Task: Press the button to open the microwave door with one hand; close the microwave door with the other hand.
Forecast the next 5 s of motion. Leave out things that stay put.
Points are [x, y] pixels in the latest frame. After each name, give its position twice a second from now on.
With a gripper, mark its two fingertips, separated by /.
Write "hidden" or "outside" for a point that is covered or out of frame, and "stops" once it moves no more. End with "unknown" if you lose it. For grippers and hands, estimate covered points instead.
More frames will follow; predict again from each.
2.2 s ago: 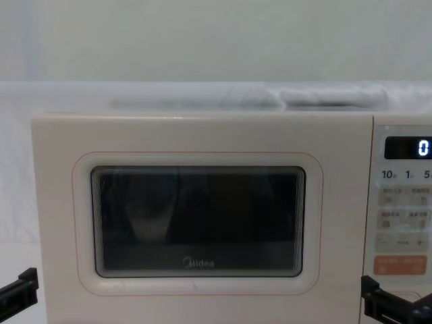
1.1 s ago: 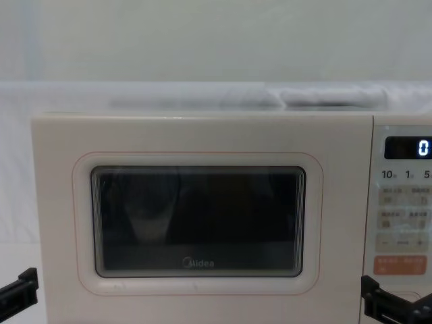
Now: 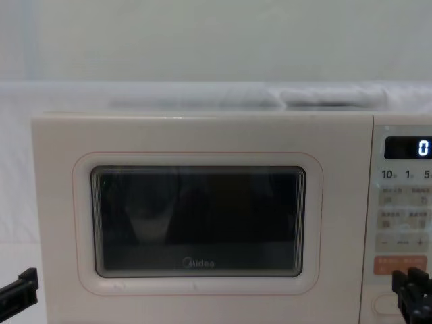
right black gripper: [398, 279]/[413, 276] [401, 279]/[412, 277] [404, 280]/[412, 278] [407, 281]/[415, 280] [410, 282]/[418, 280] [409, 283]/[417, 282] [396, 297]/[404, 296] [396, 299]/[403, 298] [395, 301]/[403, 300] [395, 304]/[403, 303] [396, 306]/[403, 306]

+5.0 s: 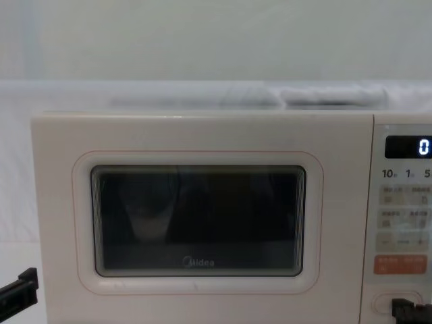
cream microwave door with dark window: [201, 221] [201, 221] [201, 221] [199, 221] [199, 226] [201, 236] [95, 242] [28, 238] stops
right black gripper: [396, 306]/[403, 306] [396, 306]/[403, 306] [394, 305]/[402, 305] [390, 302]/[398, 302] [384, 300]/[393, 300] [378, 300]/[387, 300] [382, 300]/[390, 300] [394, 302]/[402, 302] [399, 302]/[407, 301] outside outside

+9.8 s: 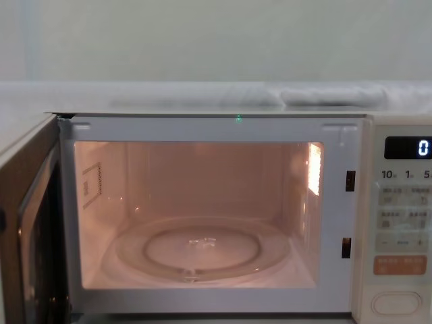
cream microwave door with dark window: [28, 238] [28, 238] [28, 238] [88, 239] [162, 242] [208, 233] [211, 232] [211, 232] [211, 230] [210, 227] [206, 223]
left black gripper: outside outside outside outside [63, 171]/[73, 173] [167, 148]/[175, 150] [124, 180]/[133, 182] [167, 185]/[176, 187] [204, 174]/[212, 176] [239, 159]/[247, 160] [246, 146]/[254, 147]

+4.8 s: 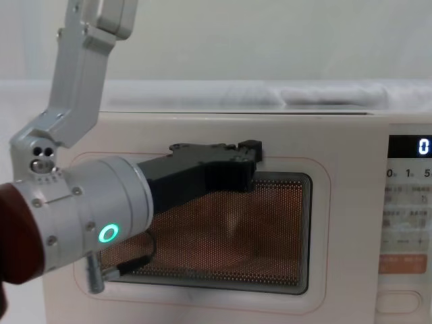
left black gripper: [250, 148]/[259, 150] [239, 141]/[247, 142] [245, 139]/[253, 140] [252, 147]/[260, 148] [259, 155]/[267, 156] [252, 163]/[261, 164] [156, 188]/[165, 190] [50, 220]/[60, 222] outside outside outside

